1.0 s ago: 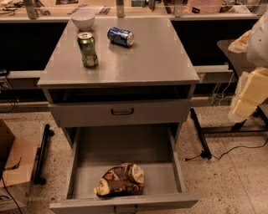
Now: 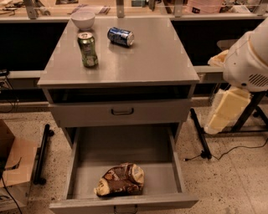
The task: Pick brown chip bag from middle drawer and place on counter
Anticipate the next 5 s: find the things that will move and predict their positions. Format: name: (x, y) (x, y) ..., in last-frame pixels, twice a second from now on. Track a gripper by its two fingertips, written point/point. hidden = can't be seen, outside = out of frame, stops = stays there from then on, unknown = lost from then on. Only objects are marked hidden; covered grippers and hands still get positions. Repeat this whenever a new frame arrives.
robot gripper with yellow fingers: (209, 132)/(209, 63) (203, 134)/(203, 66) (189, 145)/(193, 81) (175, 160)/(180, 100) (161, 174)/(167, 119) (148, 182)/(156, 132) (137, 178)/(149, 135) (134, 182)/(145, 144) (129, 187)/(140, 156) (128, 187)/(136, 166) (128, 180)/(134, 164)

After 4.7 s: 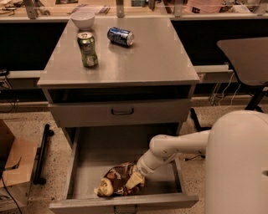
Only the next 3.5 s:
brown chip bag: (121, 181) (121, 174) (122, 167) (127, 151) (137, 124) (144, 80) (146, 38) (149, 29)
robot gripper with yellow fingers: (128, 187)/(135, 169) (128, 177)/(134, 162) (129, 167)/(133, 154) (136, 150)/(141, 135) (151, 123)/(156, 106) (156, 79)/(162, 61) (154, 36)/(161, 18) (156, 27)/(163, 12)

